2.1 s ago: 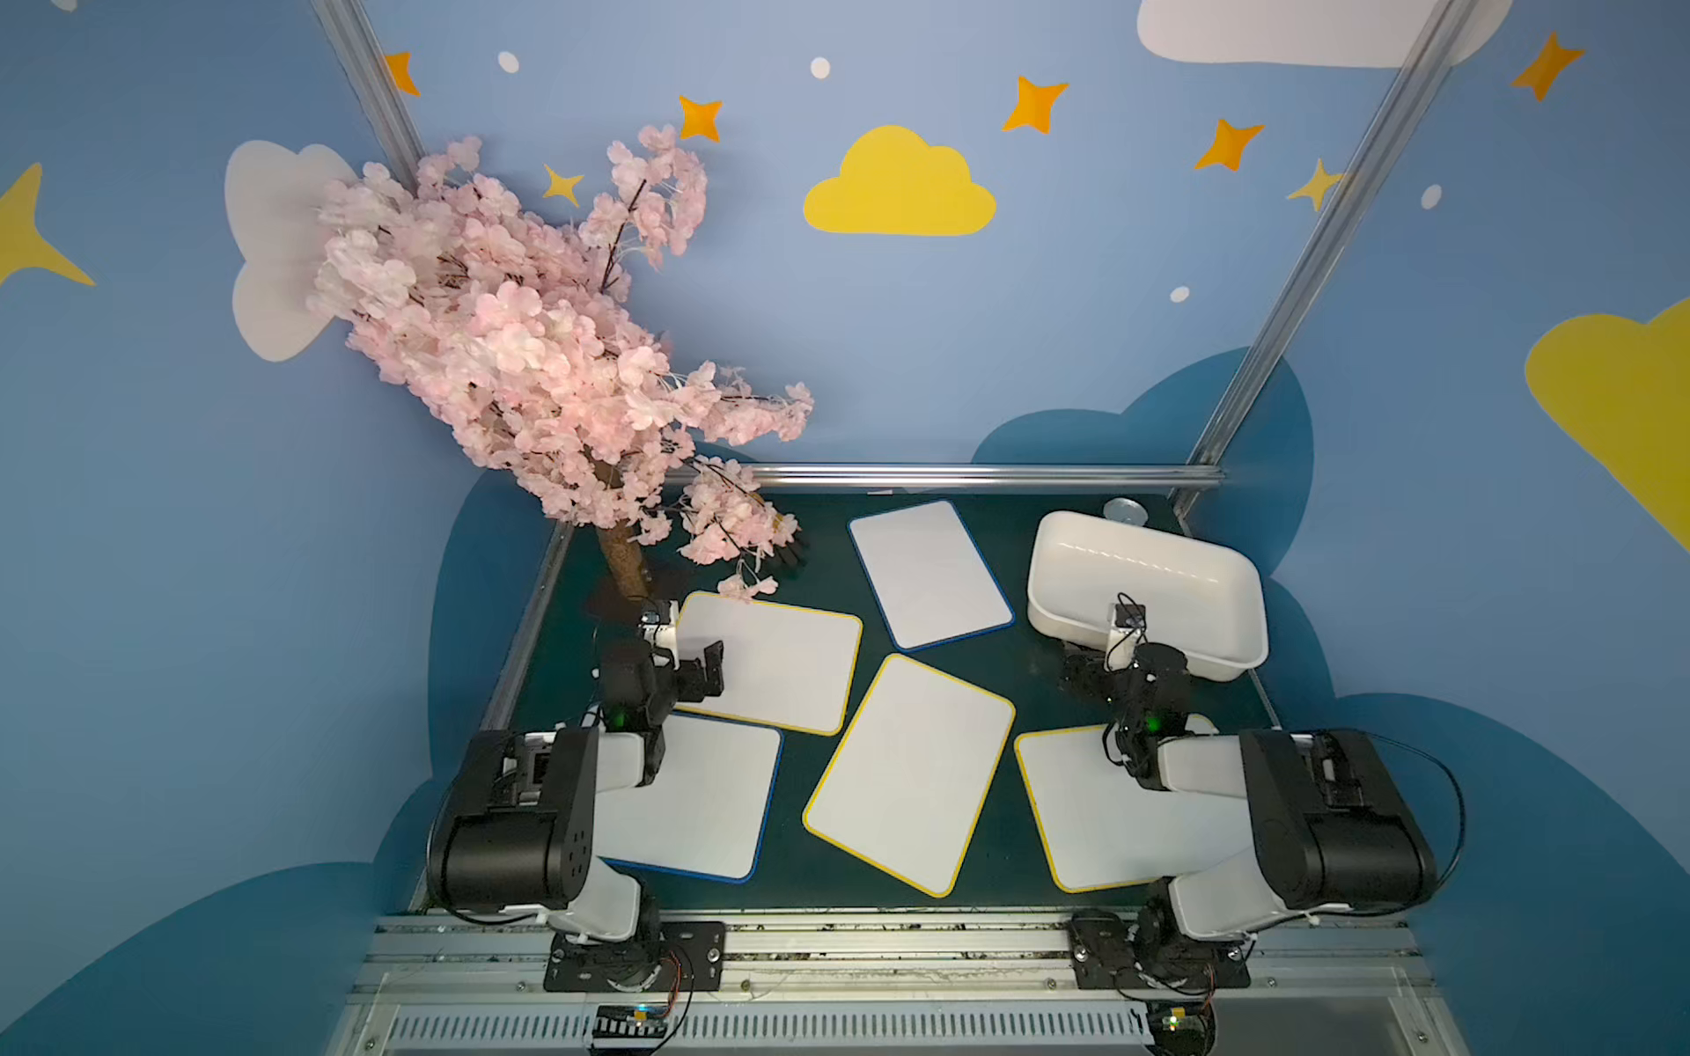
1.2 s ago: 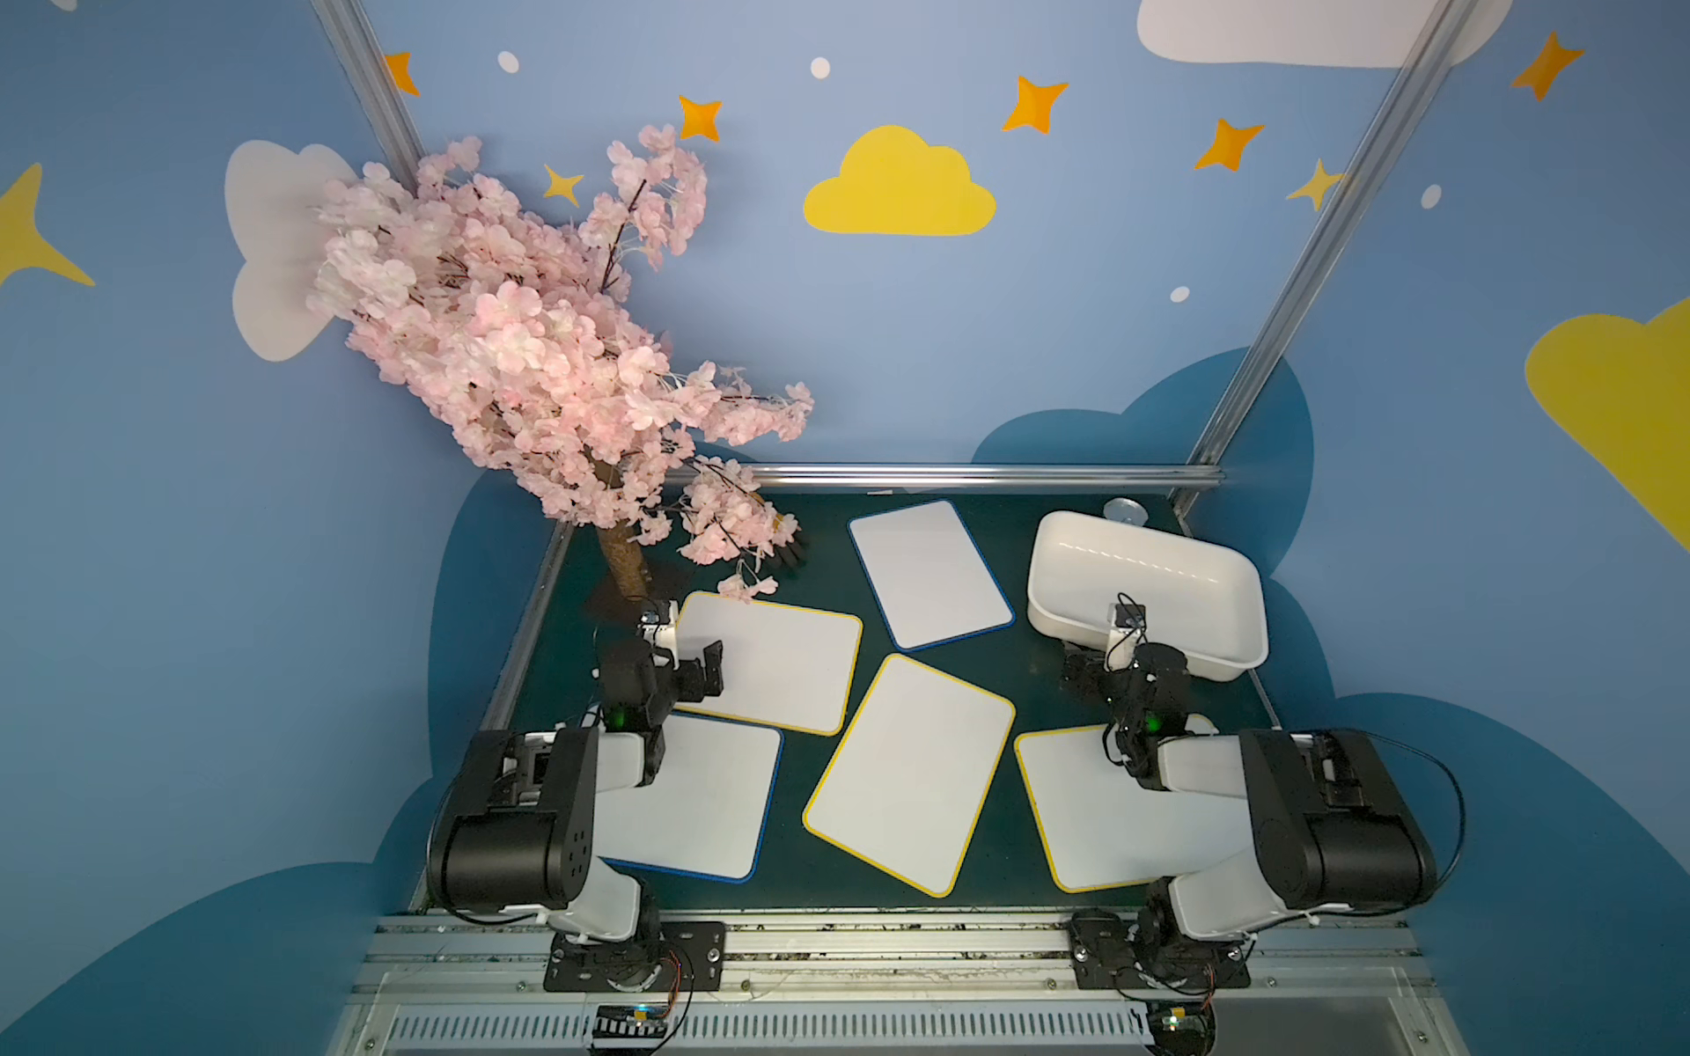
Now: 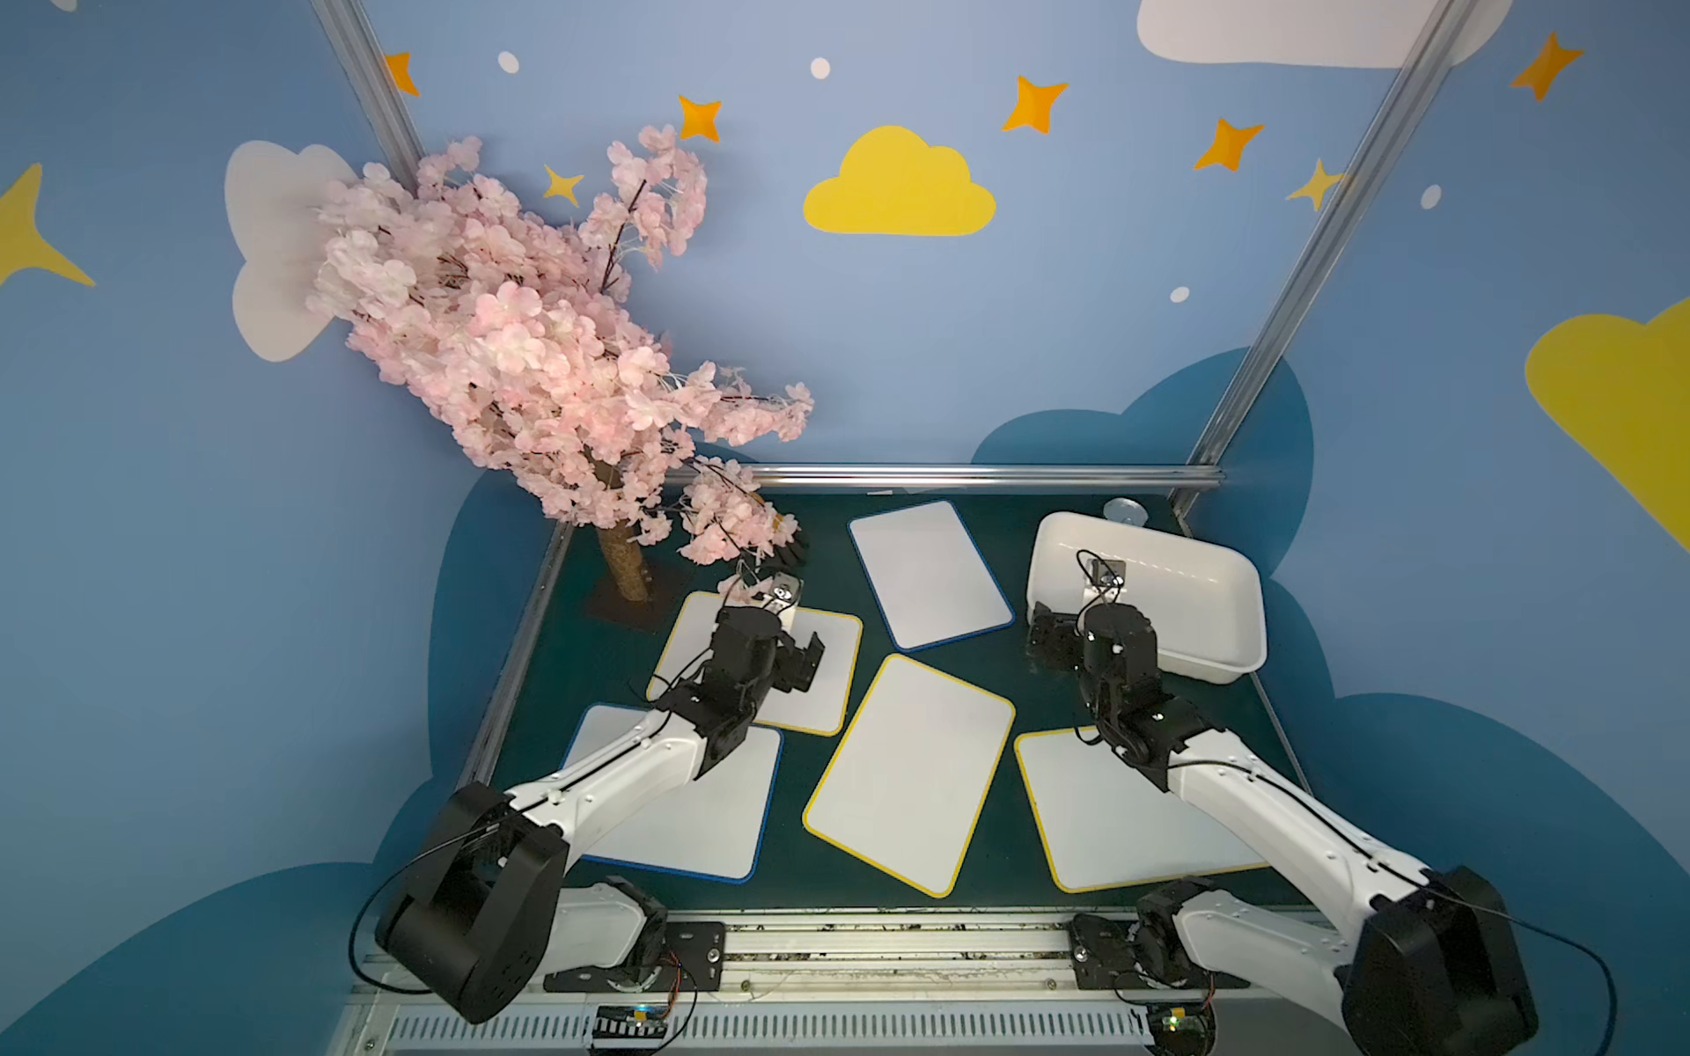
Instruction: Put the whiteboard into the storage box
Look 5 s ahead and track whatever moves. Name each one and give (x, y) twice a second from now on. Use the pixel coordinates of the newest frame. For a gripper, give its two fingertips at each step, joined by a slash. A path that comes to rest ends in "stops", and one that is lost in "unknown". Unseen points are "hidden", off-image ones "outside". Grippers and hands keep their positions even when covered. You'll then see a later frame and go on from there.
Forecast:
robot's left gripper: (748, 610)/(809, 634) (841, 647)/(899, 670) (856, 712)/(915, 723) (866, 713)/(924, 721) (872, 688)/(928, 691) (862, 676)/(916, 675) (848, 673)/(904, 677) (844, 675)/(900, 680) (846, 685)/(903, 694) stops
robot's right gripper: (1042, 604)/(1110, 610) (999, 663)/(1060, 679) (956, 714)/(1013, 729) (967, 754)/(1023, 775) (973, 761)/(1029, 784) (971, 765)/(1026, 787) (967, 767)/(1022, 788) (953, 761)/(1007, 784) (944, 748)/(997, 776) (943, 719)/(989, 753) (942, 719)/(990, 751)

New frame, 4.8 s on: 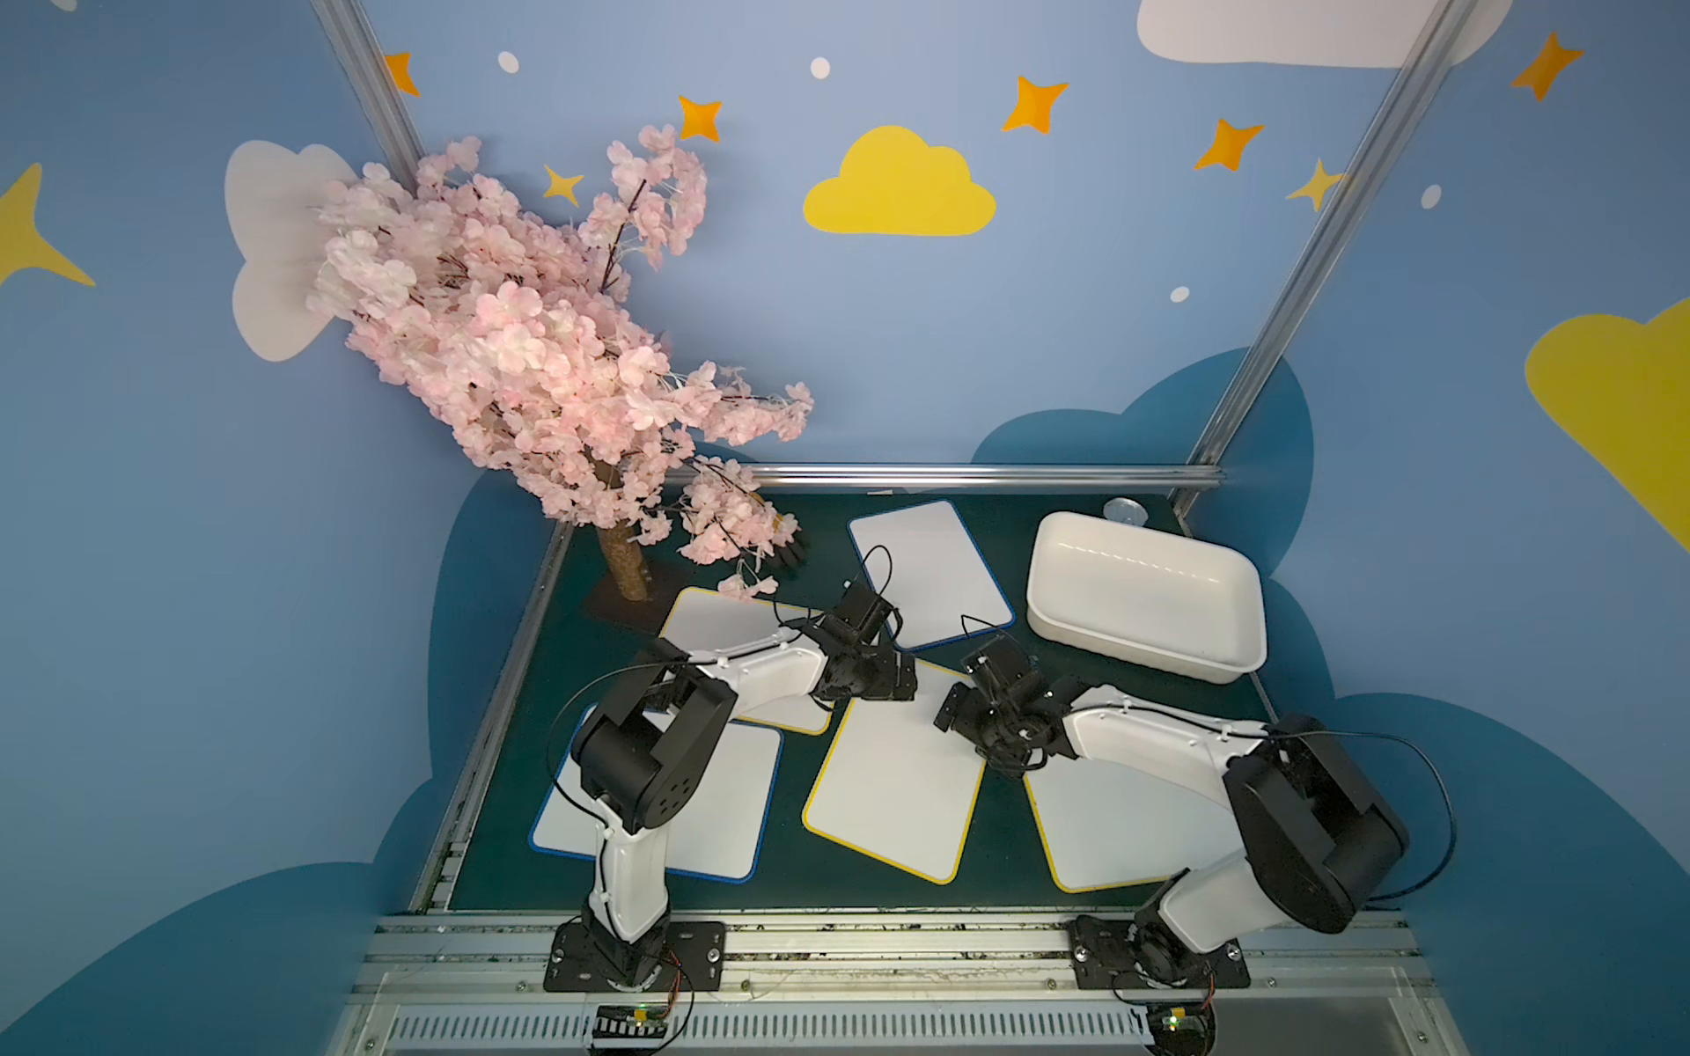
robot's right gripper: (943, 718)/(990, 751) (945, 708)/(994, 737) (947, 694)/(998, 718) (947, 694)/(998, 711) (942, 703)/(998, 713) (940, 702)/(993, 716) (959, 688)/(997, 724) (981, 679)/(996, 728) (976, 697)/(989, 735) (984, 706)/(990, 717) (988, 696)/(989, 697)

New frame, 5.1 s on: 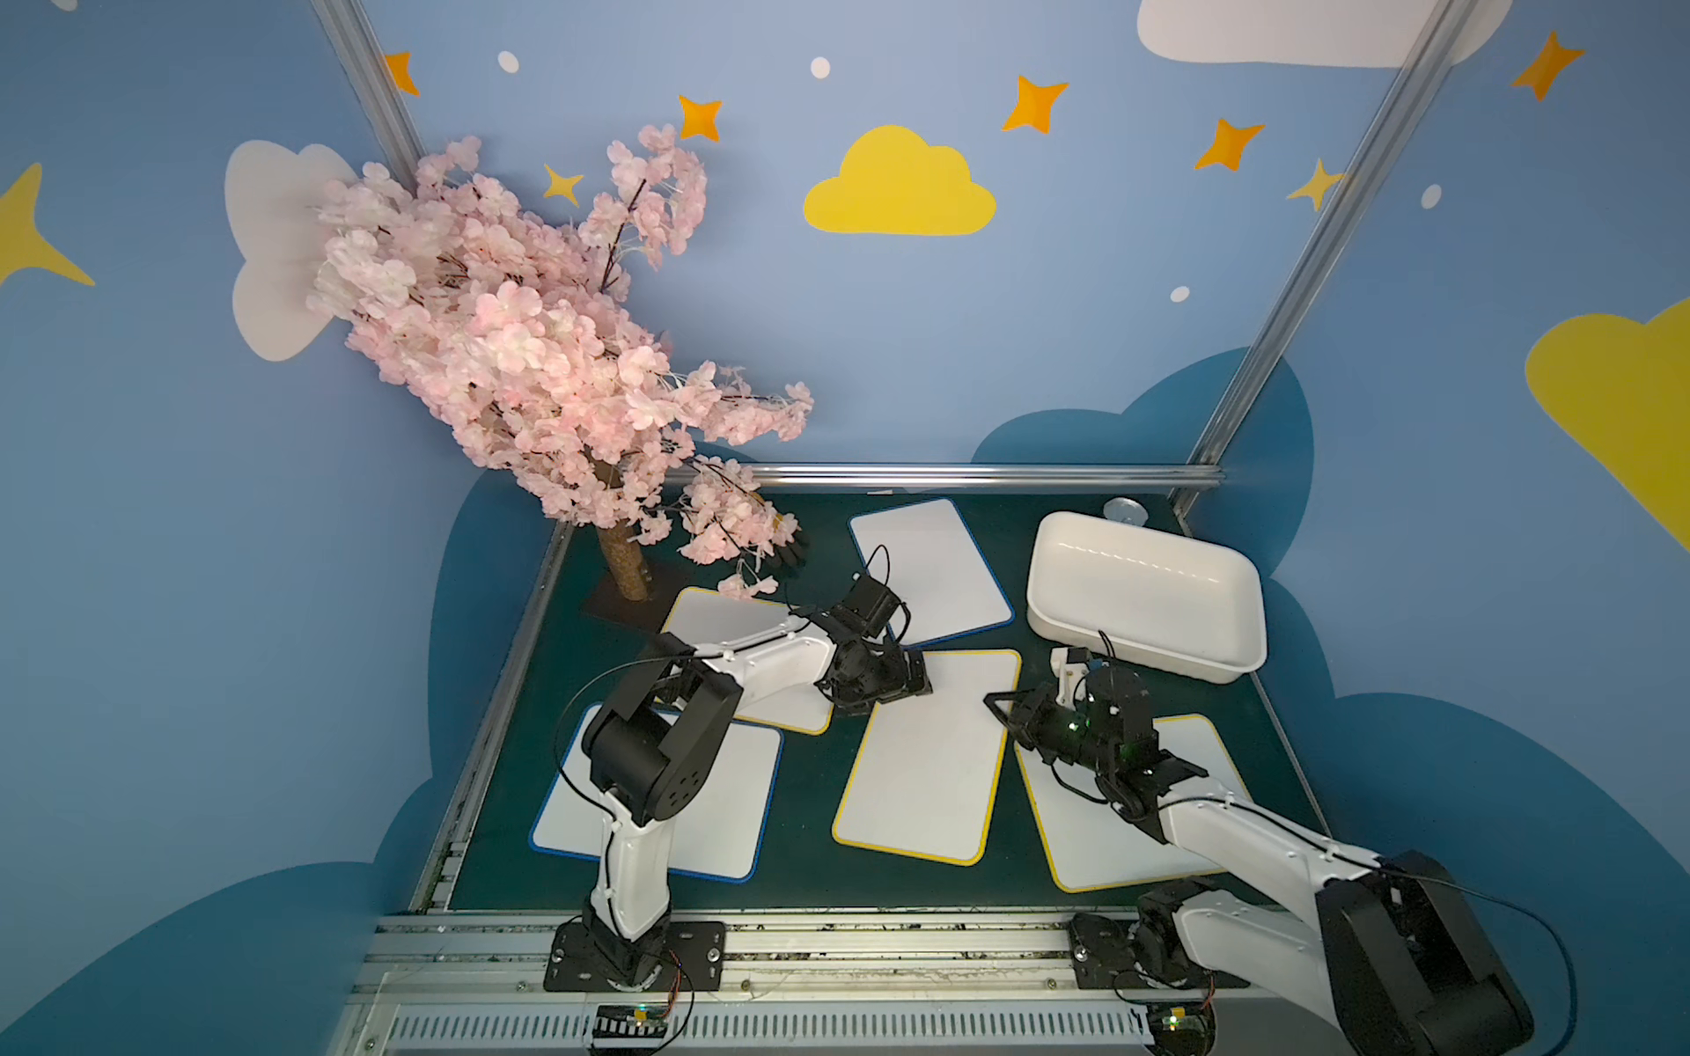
yellow-framed whiteboard: (929, 755) (977, 687) (1045, 633) (1104, 604) (1132, 590) (1138, 585) (1139, 579) (1141, 574) (1143, 580) (1143, 591) (1141, 597)
robot's left gripper: (873, 706)/(929, 691) (874, 620)/(936, 620) (892, 612)/(951, 638) (908, 626)/(959, 668) (912, 620)/(961, 665) (911, 618)/(960, 661) (906, 616)/(955, 652) (896, 608)/(946, 639) (889, 606)/(940, 635) (881, 605)/(933, 633) (872, 610)/(925, 636)
robot's right gripper: (990, 697)/(991, 698) (1020, 634)/(1021, 635) (1132, 604)/(1133, 606) (1194, 589)/(1194, 591) (1226, 612)/(1226, 614) (1217, 615)/(1217, 617) (1202, 610)/(1201, 612) (1199, 591)/(1195, 600) (1180, 571)/(1170, 608) (1154, 566)/(1146, 615) (1140, 581)/(1137, 630)

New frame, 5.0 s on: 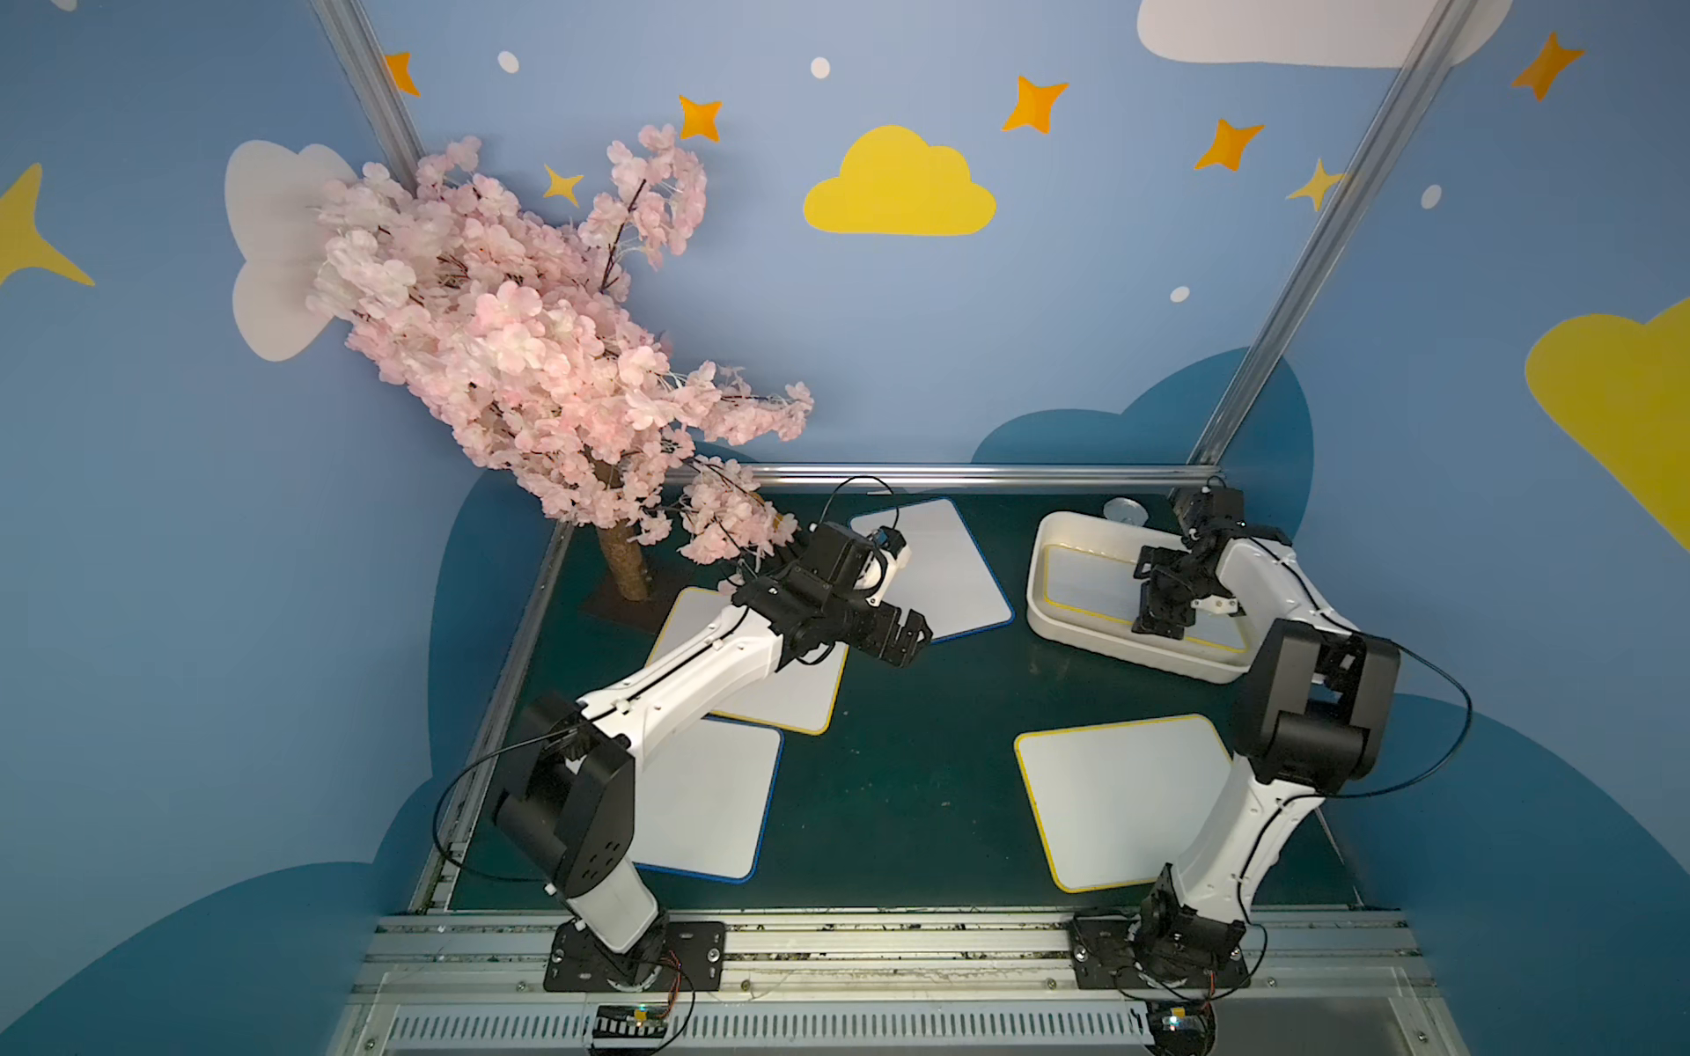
yellow-framed whiteboard: (1143, 803) (1143, 803) (1143, 803) (1143, 803) (1143, 803) (1114, 790) (1025, 755) (1019, 752) (1019, 752) (1005, 752) (990, 751)
robot's left gripper: (872, 610)/(926, 635) (866, 610)/(922, 632) (855, 621)/(913, 635) (833, 614)/(891, 617) (816, 606)/(874, 606) (801, 600)/(860, 597) (769, 584)/(827, 576) (773, 592)/(832, 583) (863, 680)/(928, 680) (884, 717)/(945, 699) (883, 726)/(943, 706)
robot's right gripper: (1141, 579)/(1138, 628) (1139, 573)/(1144, 623) (1092, 603)/(1132, 651) (1020, 716)/(1074, 743) (969, 740)/(1021, 760) (942, 721)/(993, 736) (855, 691)/(902, 703) (959, 675)/(1010, 688) (1077, 699)/(1131, 729) (1095, 704)/(1142, 743) (1080, 700)/(1121, 743)

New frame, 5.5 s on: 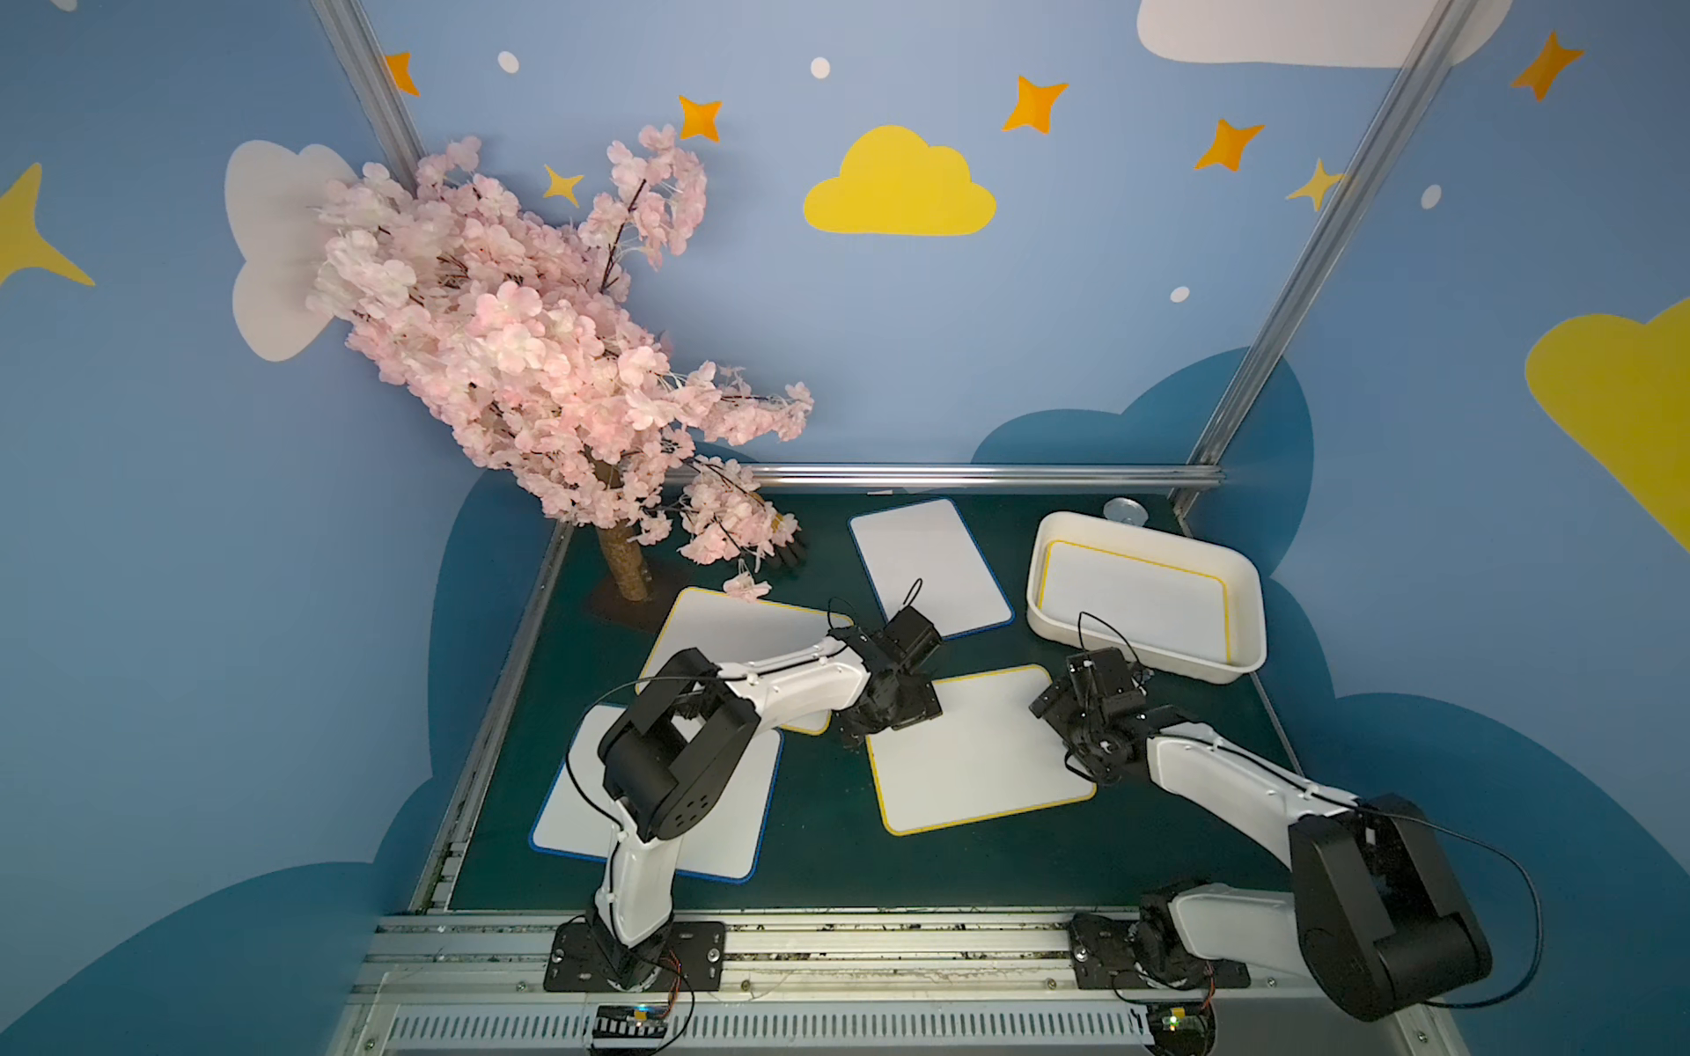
robot's right gripper: (1041, 703)/(1081, 745) (1019, 714)/(1063, 752) (1013, 727)/(1060, 763) (1018, 756)/(1073, 783) (1030, 750)/(1089, 772) (1016, 740)/(1073, 760) (1003, 729)/(1059, 747) (1003, 714)/(1051, 743) (1005, 735)/(1059, 754) (1009, 745)/(1068, 760) (995, 736)/(1051, 755)

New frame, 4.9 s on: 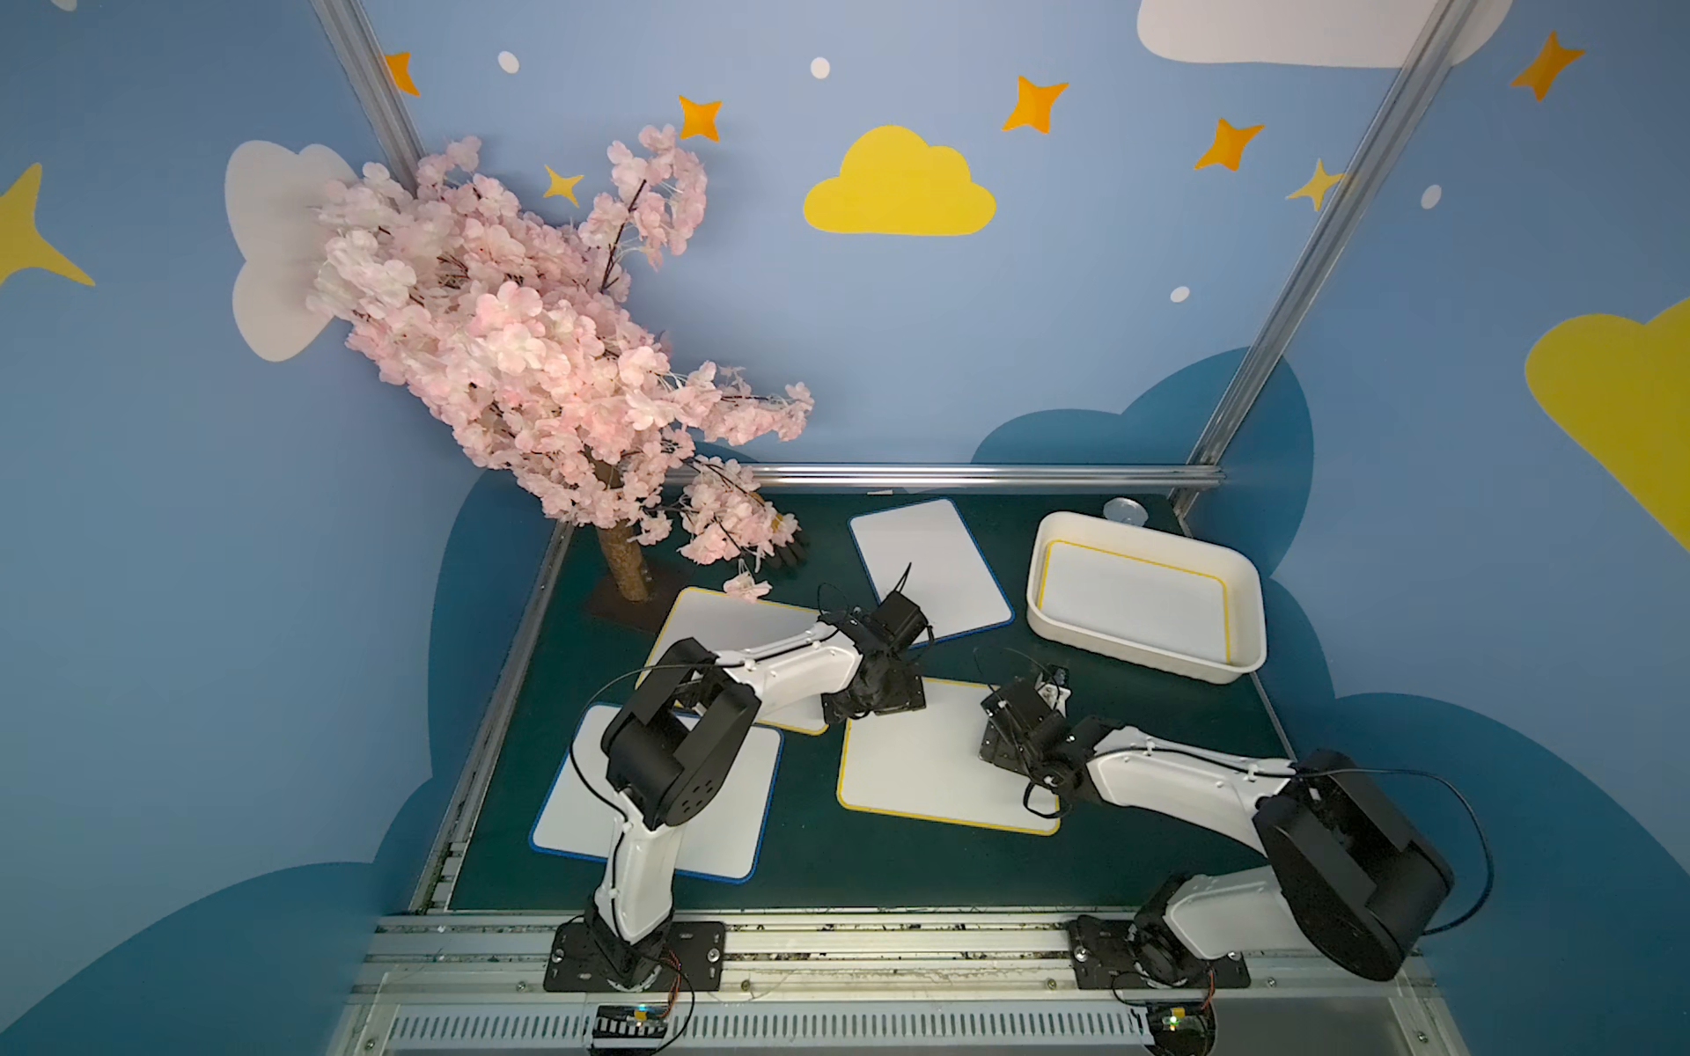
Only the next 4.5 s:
robot's right gripper: (995, 737)/(1051, 755) (1001, 726)/(1051, 755) (1011, 714)/(1052, 752) (1024, 706)/(1053, 752) (1032, 703)/(1054, 752) (1036, 702)/(1054, 752) (1021, 720)/(1040, 768) (1026, 714)/(1038, 741) (1033, 716)/(1037, 725) (1035, 714)/(1036, 717)

